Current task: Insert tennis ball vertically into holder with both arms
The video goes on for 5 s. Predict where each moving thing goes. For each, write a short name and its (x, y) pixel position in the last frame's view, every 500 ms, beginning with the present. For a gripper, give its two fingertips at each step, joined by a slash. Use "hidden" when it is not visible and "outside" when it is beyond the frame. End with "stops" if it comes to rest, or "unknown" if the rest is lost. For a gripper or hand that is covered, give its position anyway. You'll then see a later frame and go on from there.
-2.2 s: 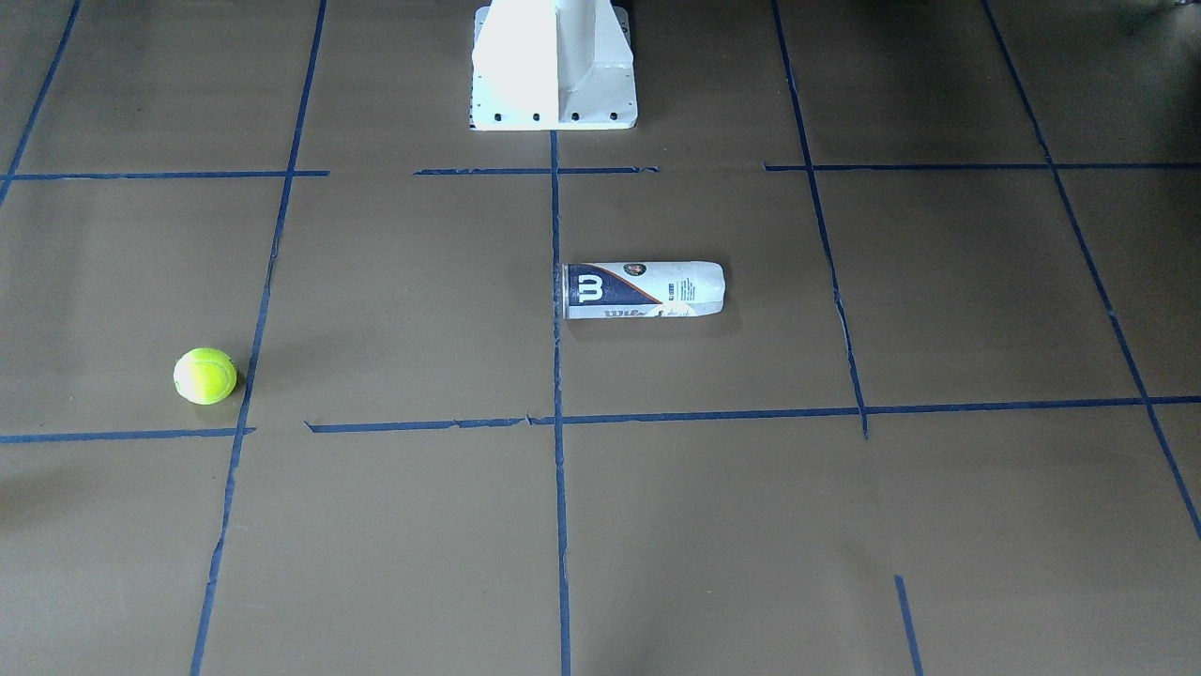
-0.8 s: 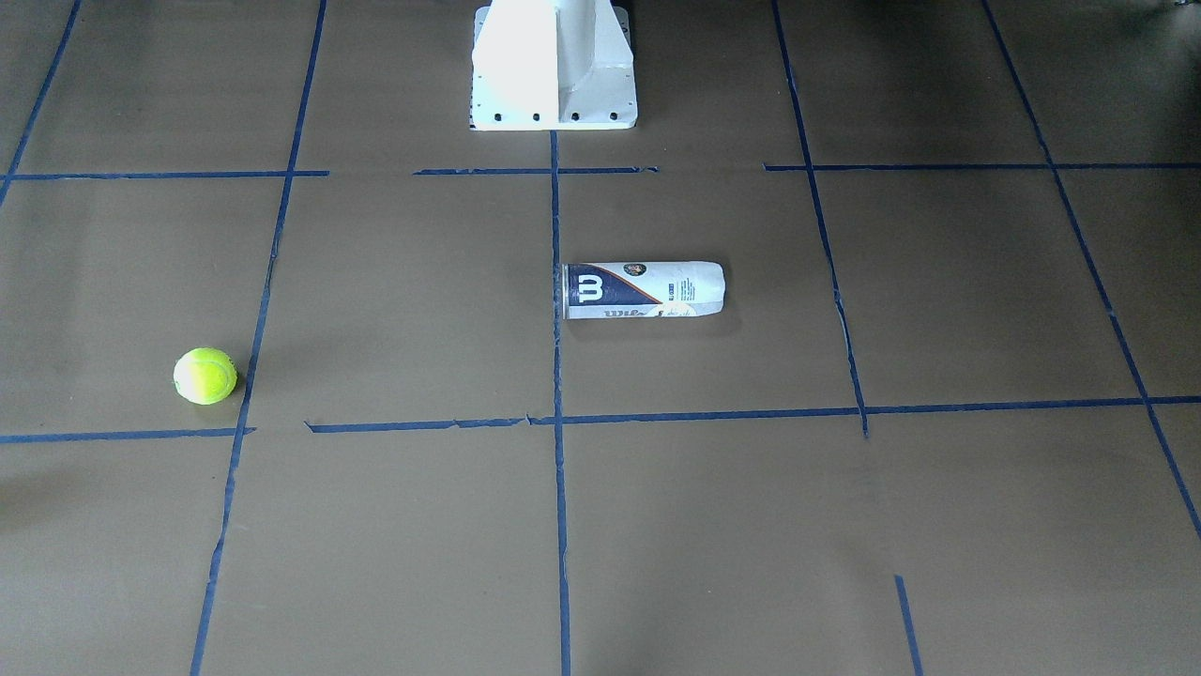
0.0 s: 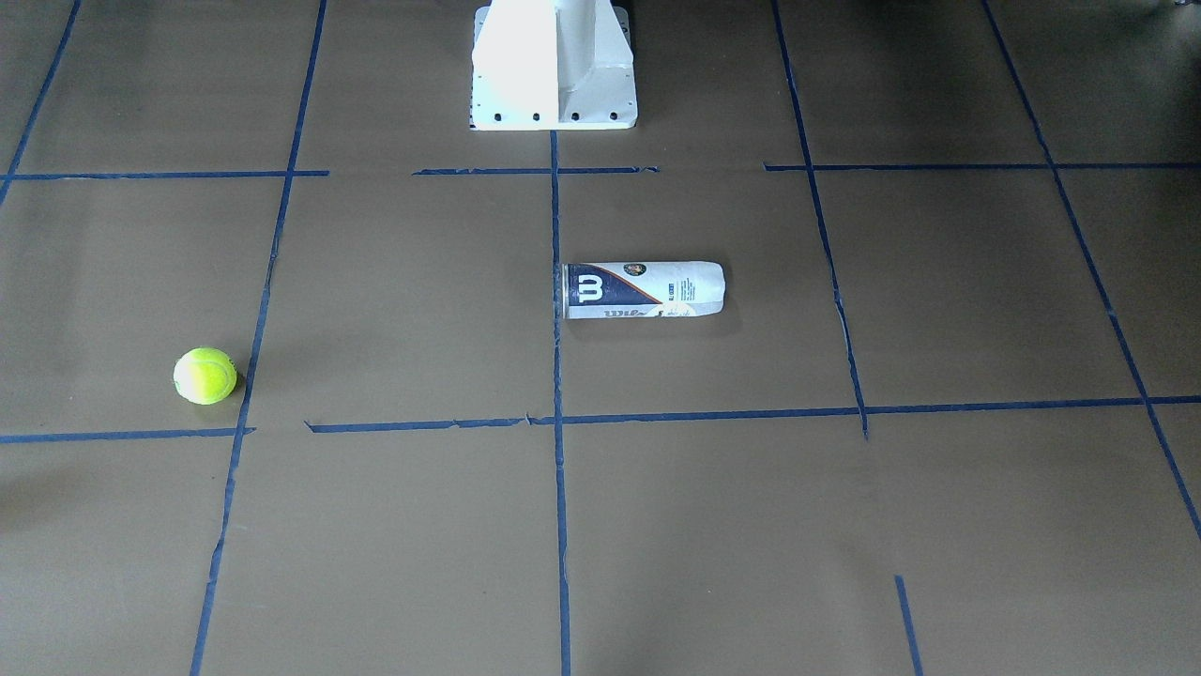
robot's left gripper: outside outside/(1148, 207) (1127, 264)/(1053, 220) (928, 263)/(872, 204) (746, 258)/(710, 201) (644, 265)/(624, 213) (593, 303)/(582, 251) (590, 303)/(583, 253) (591, 308)/(585, 259) (589, 311)/(584, 263) (593, 317)/(587, 269)

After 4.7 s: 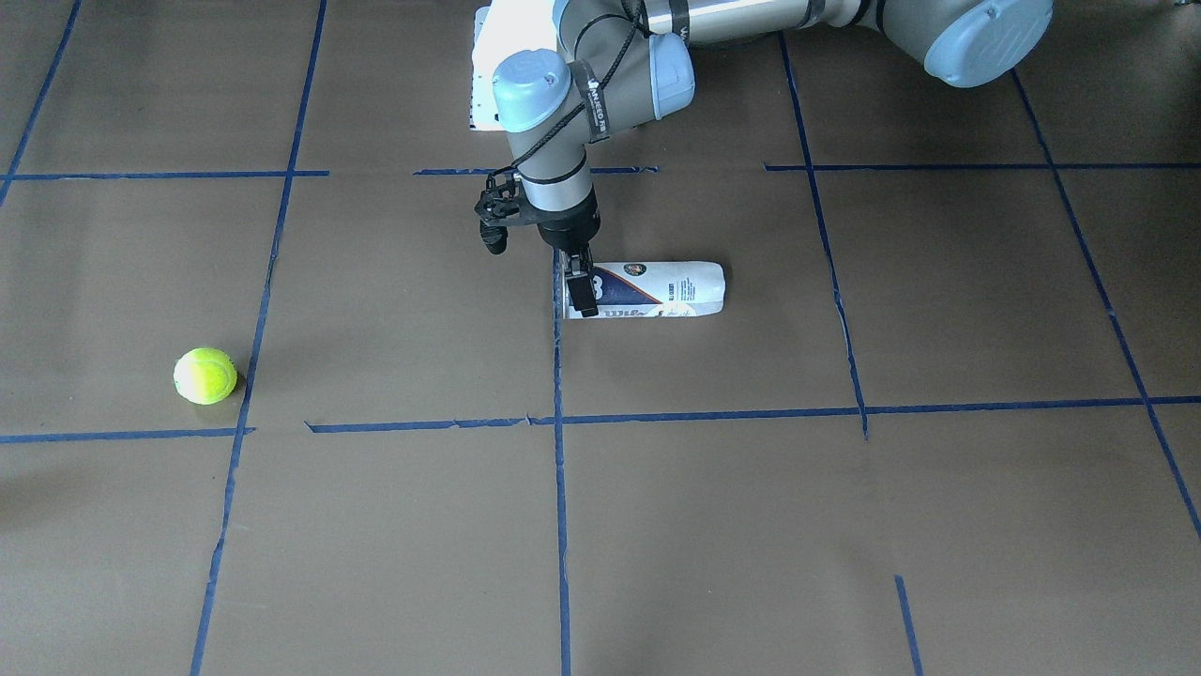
white tennis ball can: (644, 289) (644, 290) (644, 291) (633, 291) (598, 292) (562, 293) (528, 284) (519, 277) (526, 274) (535, 272) (544, 269)
robot's left gripper: (591, 313)/(586, 266) (593, 320)/(588, 272) (597, 323)/(591, 276) (598, 327)/(594, 287) (589, 328)/(586, 293) (534, 323)/(525, 288) (488, 312)/(462, 273) (514, 295)/(472, 255) (530, 293)/(487, 255) (549, 290)/(506, 251) (560, 287)/(519, 248)
robot's right gripper: outside outside outside outside outside outside outside outside outside (51, 321)/outside (136, 346)/(53, 364)

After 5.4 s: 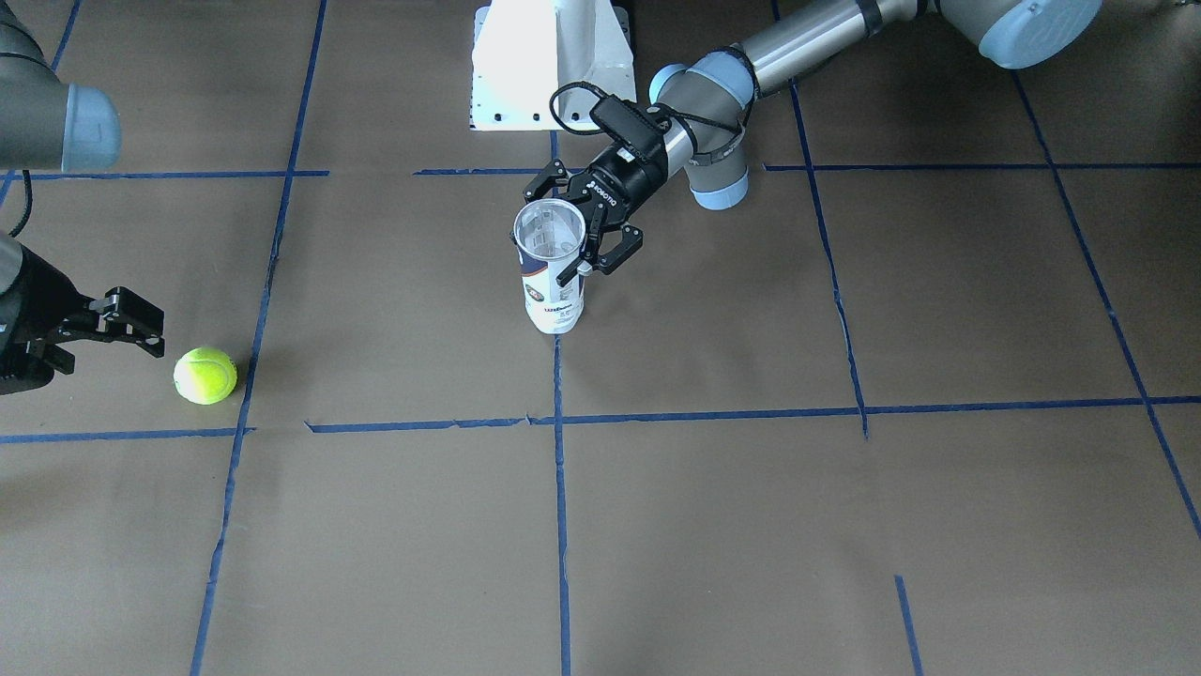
yellow tennis ball: (205, 376) (205, 376) (205, 376) (205, 376) (205, 376) (206, 376) (210, 377) (274, 344) (381, 285) (488, 227) (519, 246)
robot's right gripper: (160, 351)/(77, 366) (188, 355)/(105, 370) (220, 361)/(141, 377) (238, 364)/(161, 380) (239, 374)/(162, 391) (241, 373)/(165, 390) (234, 375)/(180, 387) (293, 352)/(239, 366) (440, 271)/(388, 283) (531, 219)/(477, 232) (562, 205)/(508, 219)

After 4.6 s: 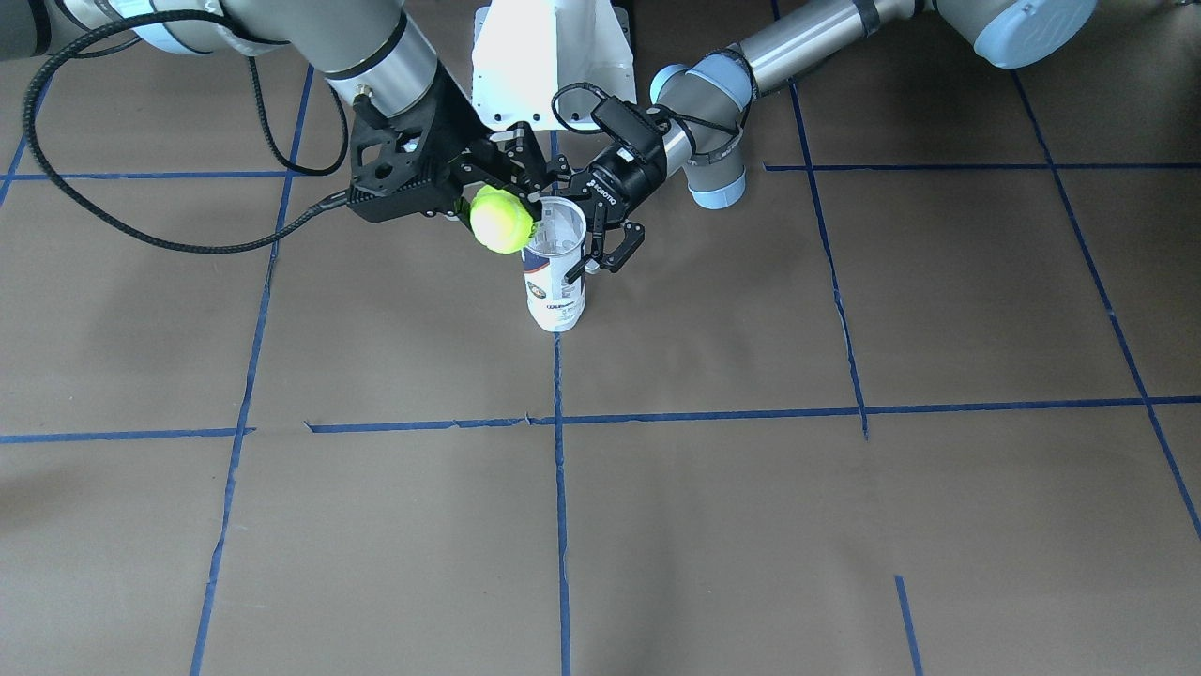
yellow tennis ball: (501, 220) (522, 250) (543, 279) (558, 301) (562, 303) stops
robot's right gripper: (537, 216)/(483, 229) (564, 204)/(510, 218) (576, 199)/(521, 214) (587, 191)/(511, 210) (544, 224)/(467, 240) (364, 314)/(282, 325) (163, 384)/(71, 397) (15, 436)/outside outside outside outside

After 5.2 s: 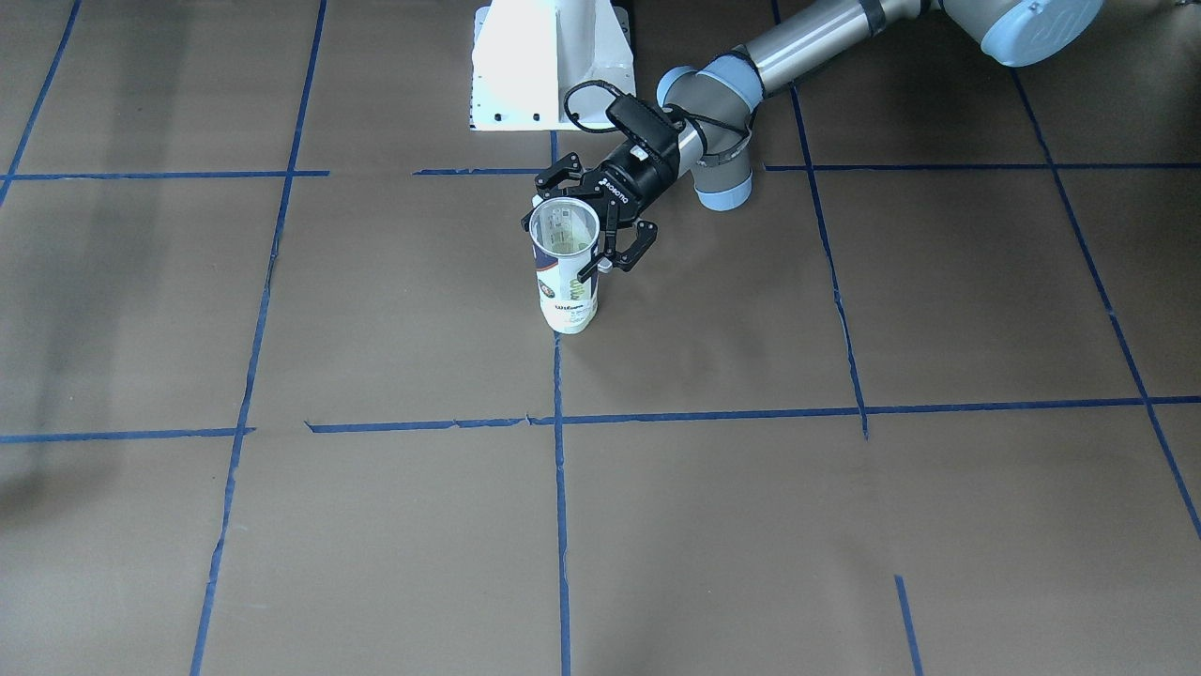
yellow tennis ball: hidden hidden hidden hidden hidden hidden (366, 261) (475, 210) (536, 204) (550, 235) (565, 266)
robot's right gripper: outside outside outside outside outside (140, 394)/(78, 413) (381, 269)/(327, 284) (530, 194)/(476, 209) (583, 183)/(529, 198) (597, 194)/(543, 206) (606, 190)/(531, 207)

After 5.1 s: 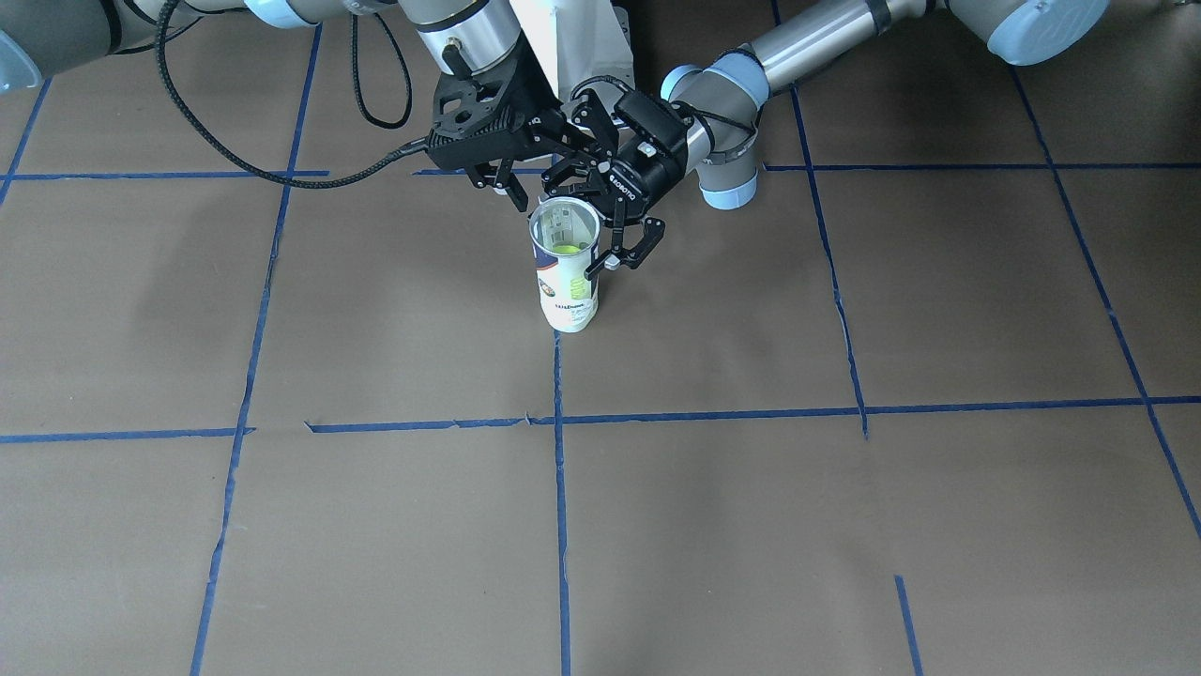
robot's left gripper: (583, 276)/(530, 227) (607, 254)/(554, 204) (633, 190)/(575, 131) (662, 189)/(596, 125) (747, 296)/(673, 251) (872, 388)/(791, 356) (1042, 419)/(962, 400) outside/(1154, 394) outside outside outside
robot's right gripper: (605, 190)/(529, 207) (521, 211)/(443, 226) (390, 267)/(309, 281) (266, 341)/(178, 355) (106, 426)/(6, 444) outside outside outside outside outside outside

